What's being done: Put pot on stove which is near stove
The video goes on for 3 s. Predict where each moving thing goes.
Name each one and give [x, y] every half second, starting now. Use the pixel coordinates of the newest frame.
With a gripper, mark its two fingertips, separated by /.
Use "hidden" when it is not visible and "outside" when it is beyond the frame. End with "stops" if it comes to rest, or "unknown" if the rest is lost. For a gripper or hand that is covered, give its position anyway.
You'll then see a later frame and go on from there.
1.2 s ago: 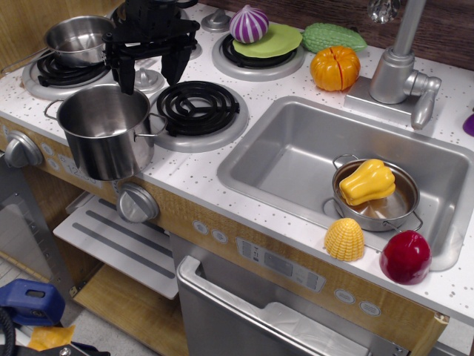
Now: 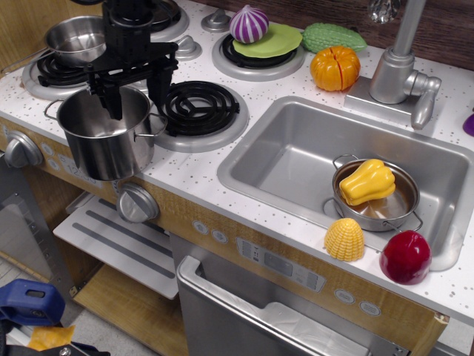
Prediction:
tall steel pot: [107, 131] [102, 133] [101, 130] [113, 115] [130, 99] [151, 86] [168, 89]
black robot gripper: [117, 119]/[160, 106] [126, 123]/[151, 116] [138, 118]/[150, 115] [151, 104]/[162, 101] [167, 87]/[177, 85] [187, 74]/[198, 72] [203, 79]/[213, 77]

